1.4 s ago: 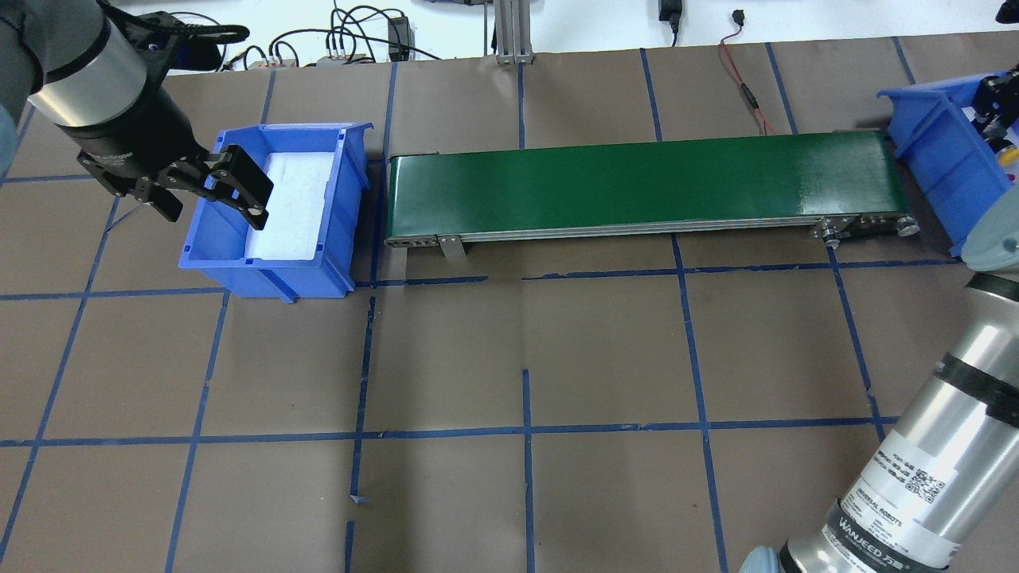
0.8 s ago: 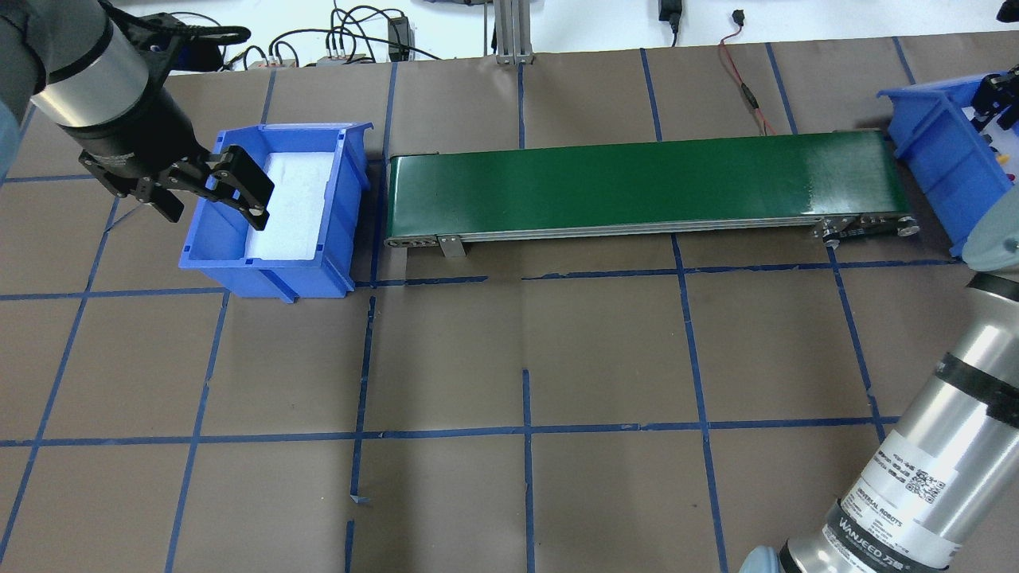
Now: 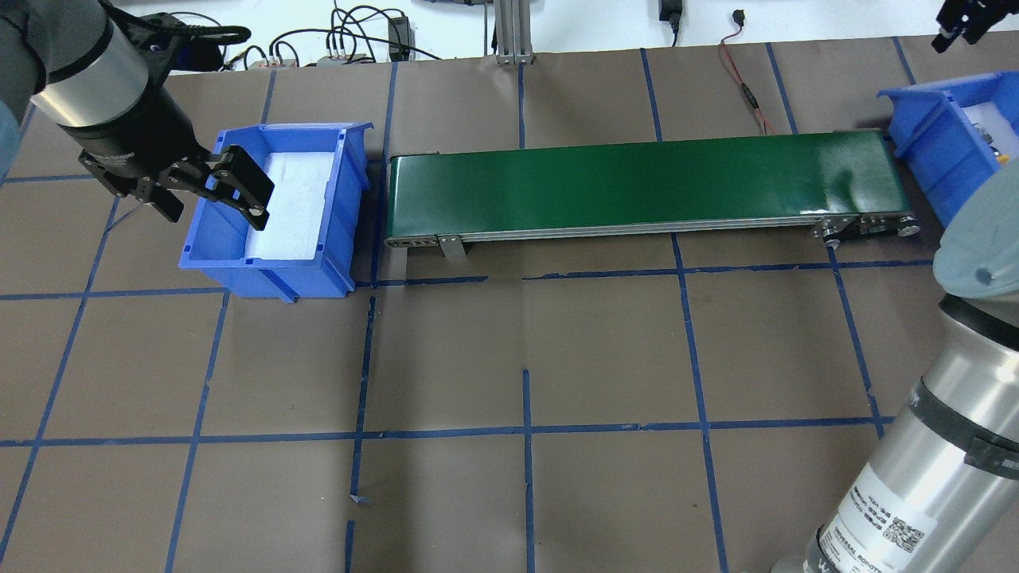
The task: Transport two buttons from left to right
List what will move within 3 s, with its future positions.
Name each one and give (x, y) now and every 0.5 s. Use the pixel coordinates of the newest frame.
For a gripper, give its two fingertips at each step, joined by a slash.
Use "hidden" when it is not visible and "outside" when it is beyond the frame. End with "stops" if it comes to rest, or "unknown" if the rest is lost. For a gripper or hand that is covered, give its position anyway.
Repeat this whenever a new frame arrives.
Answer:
robot's right gripper: (944, 44)/(974, 36) (834, 7)/outside (729, 41)/(787, 33) (707, 135)/(791, 118) (692, 158)/(780, 149) (674, 167)/(763, 161) (674, 183)/(761, 176)

